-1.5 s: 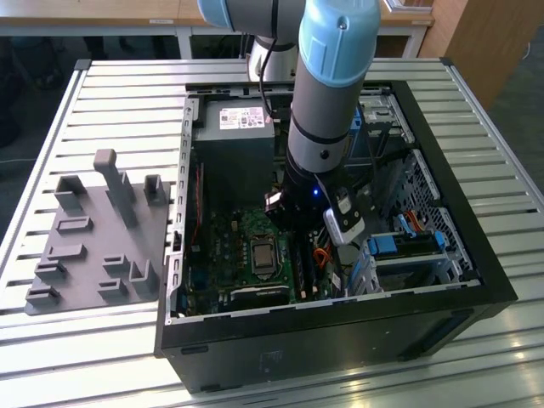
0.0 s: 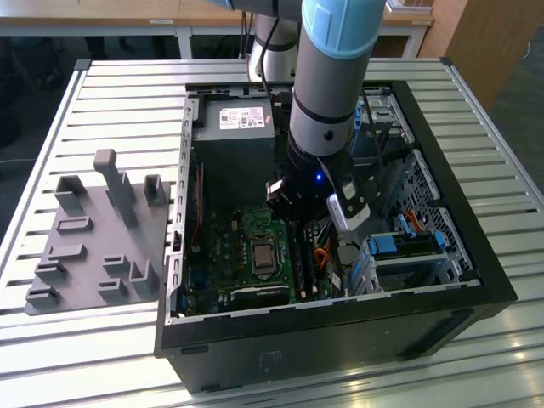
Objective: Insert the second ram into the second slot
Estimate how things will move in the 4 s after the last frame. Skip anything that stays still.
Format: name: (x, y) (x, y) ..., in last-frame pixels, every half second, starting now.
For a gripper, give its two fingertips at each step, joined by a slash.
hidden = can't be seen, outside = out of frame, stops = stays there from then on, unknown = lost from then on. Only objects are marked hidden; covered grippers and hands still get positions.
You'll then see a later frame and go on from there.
gripper: (298, 252)/(292, 252) (295, 252)/(294, 252) (294, 255)/(294, 255) (294, 257)/(294, 257) (294, 258)/(294, 258) (296, 250)/(295, 250) (297, 245)/(296, 245) (298, 241)/(297, 241) (298, 240)/(297, 240)

